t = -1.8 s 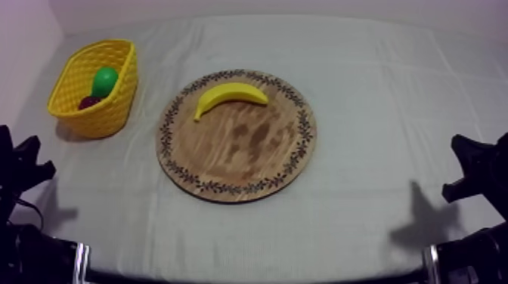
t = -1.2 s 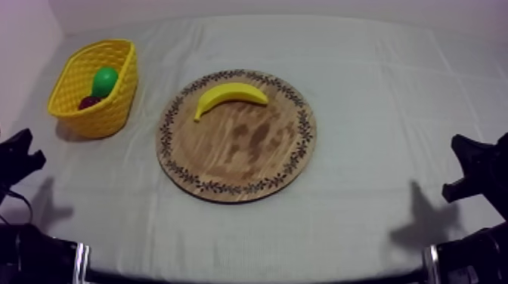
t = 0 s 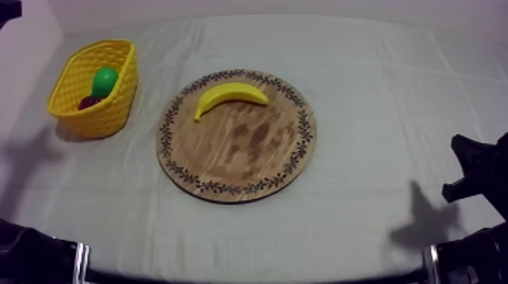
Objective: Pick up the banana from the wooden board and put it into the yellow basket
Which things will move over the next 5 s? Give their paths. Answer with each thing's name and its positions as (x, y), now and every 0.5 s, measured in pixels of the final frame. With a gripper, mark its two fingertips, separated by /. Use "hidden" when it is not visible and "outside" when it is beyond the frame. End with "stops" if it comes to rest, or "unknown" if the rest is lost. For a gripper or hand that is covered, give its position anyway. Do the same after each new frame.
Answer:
robot's left gripper: (14, 16)/(14, 16) outside outside outside (174, 2)/(174, 3) (160, 4)/(178, 31) (155, 15)/(173, 47) (157, 26)/(174, 59) (184, 50)/(197, 82) (200, 75)/(212, 106) (208, 86)/(219, 115)

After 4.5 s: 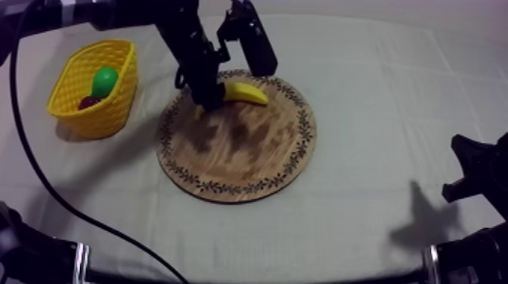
yellow banana: (230, 95) (230, 95) (230, 95) (230, 95) (229, 95) (226, 89) (197, 62) (111, 44) (69, 18) (75, 27) (81, 52)
robot's left gripper: (200, 75)/(212, 106) (208, 86)/(219, 115) (218, 80)/(230, 109) (222, 77)/(234, 104) (223, 78)/(235, 104) (223, 82)/(229, 97) (203, 58)/(211, 72) (109, 39)/(122, 49) (50, 13)/(65, 15) (62, 26)/(76, 28) (72, 53)/(86, 55)

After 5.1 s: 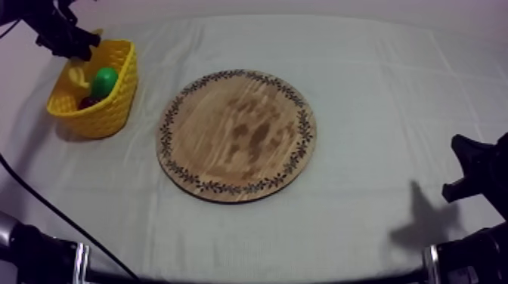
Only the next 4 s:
yellow banana: (82, 57) (82, 70) (79, 89) (90, 90) stops
green toy fruit: (104, 83) (104, 83) (110, 79) stops
robot's left gripper: (71, 57)/(85, 59) (69, 70)/(83, 72) (58, 64)/(85, 66) (49, 35)/(57, 35) (30, 34)/(31, 35) (17, 72)/(17, 72) (21, 115)/(21, 115) (36, 138)/(36, 138) (39, 142)/(39, 142)

